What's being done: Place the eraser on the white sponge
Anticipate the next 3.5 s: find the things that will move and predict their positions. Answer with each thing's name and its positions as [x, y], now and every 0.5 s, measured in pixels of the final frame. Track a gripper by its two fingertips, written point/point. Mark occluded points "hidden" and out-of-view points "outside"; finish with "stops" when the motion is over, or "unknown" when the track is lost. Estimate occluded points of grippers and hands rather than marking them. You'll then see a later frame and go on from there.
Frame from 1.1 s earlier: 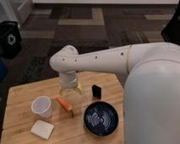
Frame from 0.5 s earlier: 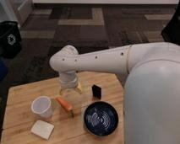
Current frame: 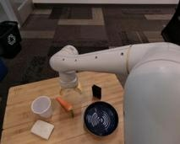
robot's right gripper: [64, 94]/[81, 92] [64, 94]/[81, 92] [64, 94]/[81, 92] [64, 94]/[81, 92] [64, 94]/[81, 92] [66, 93]/[83, 92] [71, 92]/[88, 92] [79, 90]/[95, 91]

